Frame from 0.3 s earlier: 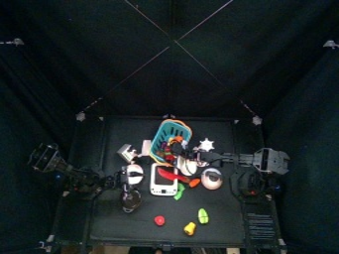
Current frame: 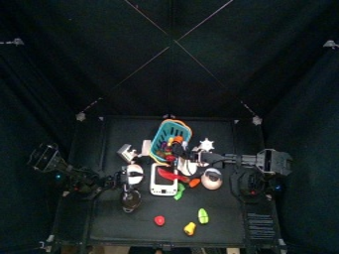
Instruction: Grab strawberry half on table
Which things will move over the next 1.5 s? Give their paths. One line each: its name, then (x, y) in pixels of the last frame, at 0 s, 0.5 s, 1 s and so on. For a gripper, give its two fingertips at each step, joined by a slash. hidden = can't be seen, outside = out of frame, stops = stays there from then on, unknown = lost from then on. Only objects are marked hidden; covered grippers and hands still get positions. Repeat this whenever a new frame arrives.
robot's right gripper: (164, 164)/(166, 152) (167, 213)/(163, 200) (162, 227)/(158, 214) (161, 228)/(156, 216)

